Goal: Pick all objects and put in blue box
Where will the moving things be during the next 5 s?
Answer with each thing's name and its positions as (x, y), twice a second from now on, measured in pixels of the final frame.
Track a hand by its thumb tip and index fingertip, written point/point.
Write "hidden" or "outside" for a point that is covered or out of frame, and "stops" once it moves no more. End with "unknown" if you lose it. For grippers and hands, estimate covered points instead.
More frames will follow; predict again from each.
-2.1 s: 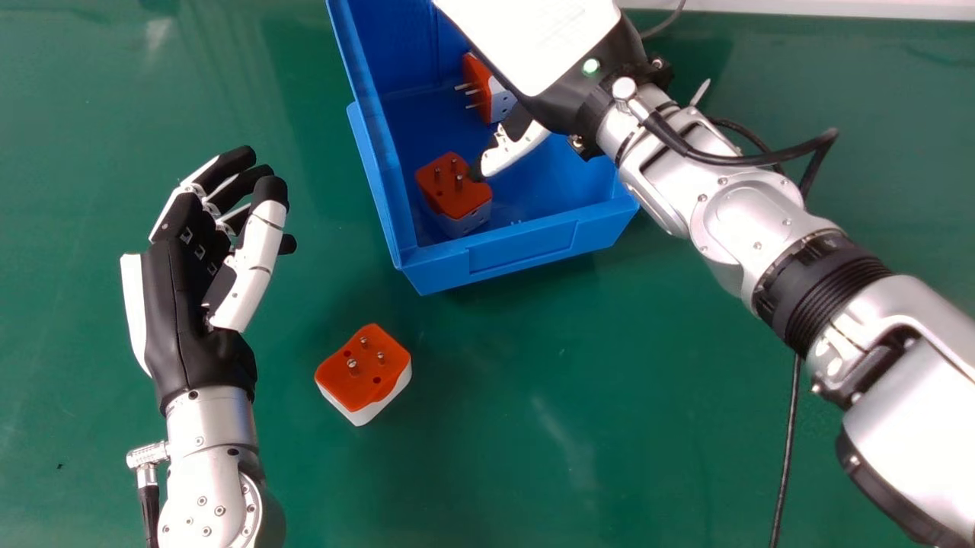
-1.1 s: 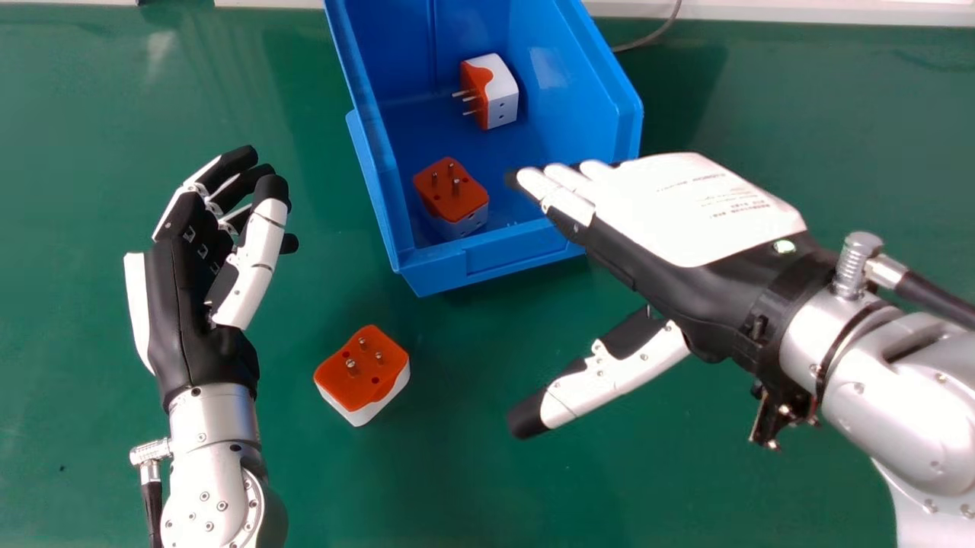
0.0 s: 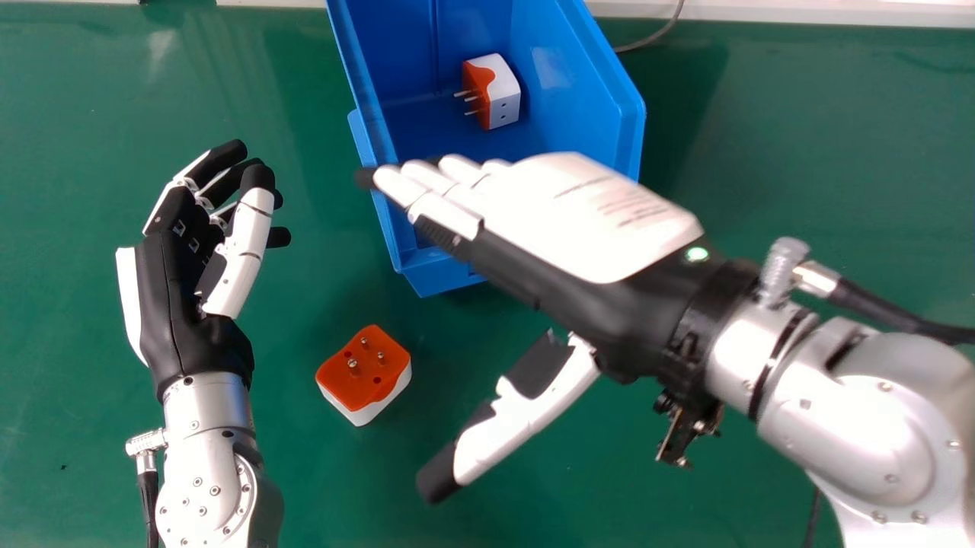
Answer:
blue plastic bin: (487, 129) (487, 129) (487, 129) (487, 129) (487, 129) (463, 125) (451, 126) (455, 129) stops
orange and white plug adapter: hidden (452, 196) (452, 196) (452, 196) (452, 196) (430, 190) (417, 188) (420, 185) (422, 175) stops
left robot hand: (259, 170)/(239, 145) (259, 172)/(239, 148) (262, 172)/(241, 148) (262, 178)/(236, 154) (271, 175)/(247, 151) (276, 176)/(250, 151) stops
right robot hand: (425, 486)/(360, 178) (503, 543)/(413, 317) (478, 507)/(378, 262) (428, 543)/(331, 309) (425, 515)/(309, 292) (410, 474)/(275, 282) (405, 463)/(250, 290) (416, 479)/(266, 314) (425, 486)/(296, 335) (408, 490)/(275, 354) (395, 483)/(265, 363)

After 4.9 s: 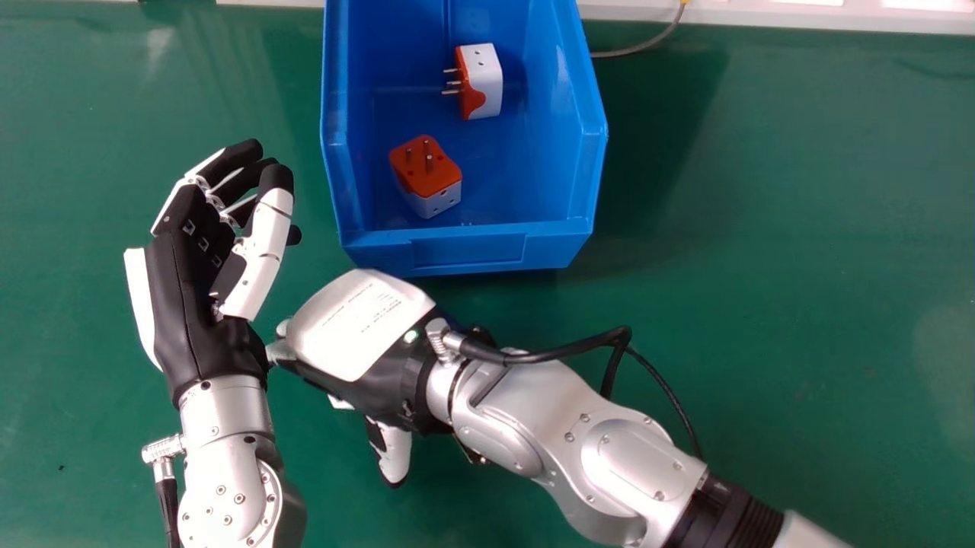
orange and white plug adapter: (363, 374) (370, 387) (375, 396) (378, 396) (380, 397) (383, 400) (386, 403) (401, 384) (420, 350) (441, 280) (459, 199)
right robot hand: (393, 483)/(262, 361) (401, 486)/(277, 373) (413, 484)/(302, 379) (417, 474)/(313, 381) (421, 463)/(325, 383) (420, 462)/(330, 384) (417, 463)/(333, 385) (419, 450)/(346, 359) (424, 425)/(362, 315) (434, 365)/(385, 231) (441, 291)/(403, 139)

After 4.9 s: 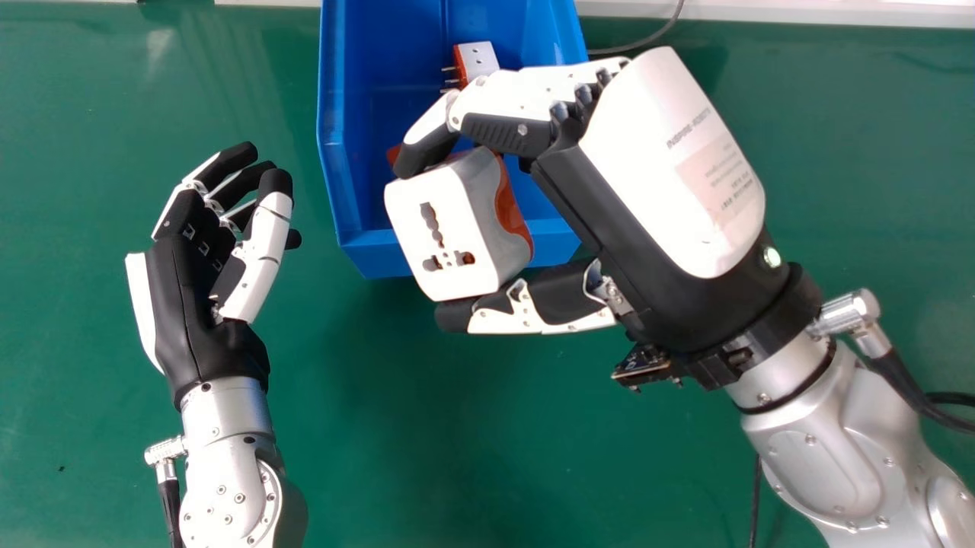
orange and white plug adapter: (459, 224) (459, 100) (451, 47) (466, 88) (477, 110) (481, 96) (493, 83) (494, 95) (484, 121) (477, 142) (477, 142)
right robot hand: (442, 317)/(402, 164) (440, 190)/(405, 40) (439, 125)/(401, 0) (467, 153)/(419, 51) (487, 167)/(430, 79) (492, 153)/(433, 64) (506, 137)/(445, 48) (502, 147)/(436, 32) (480, 173)/(408, 14) (467, 213)/(385, 0) (501, 290)/(473, 28)

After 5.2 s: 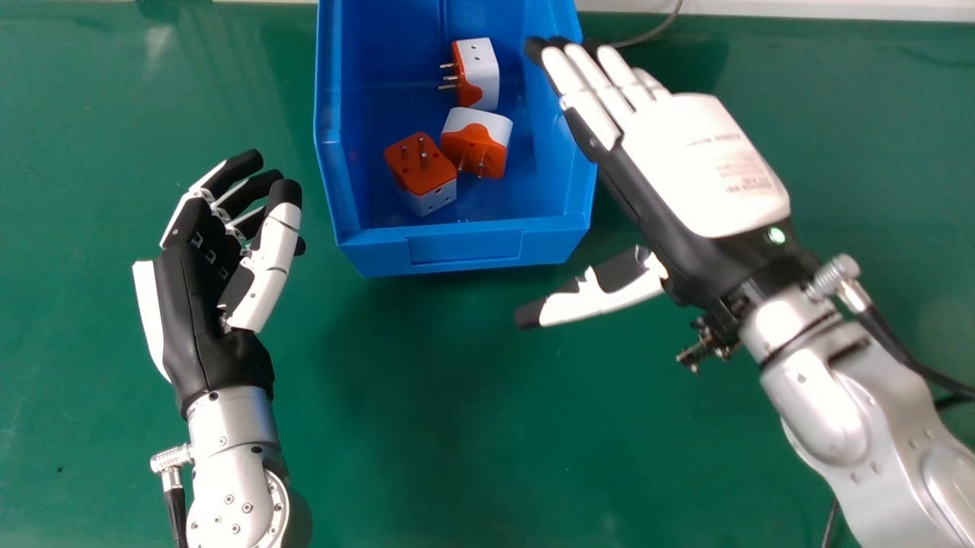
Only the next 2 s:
left robot hand: (286, 184)/(257, 155) (286, 184)/(259, 155) (277, 181)/(250, 152) (265, 185)/(239, 158) (267, 183)/(241, 155)
right robot hand: (519, 317)/(532, 47) (494, 365)/(559, 72) (504, 375)/(617, 114) (535, 377)/(645, 154) (547, 367)/(643, 151)

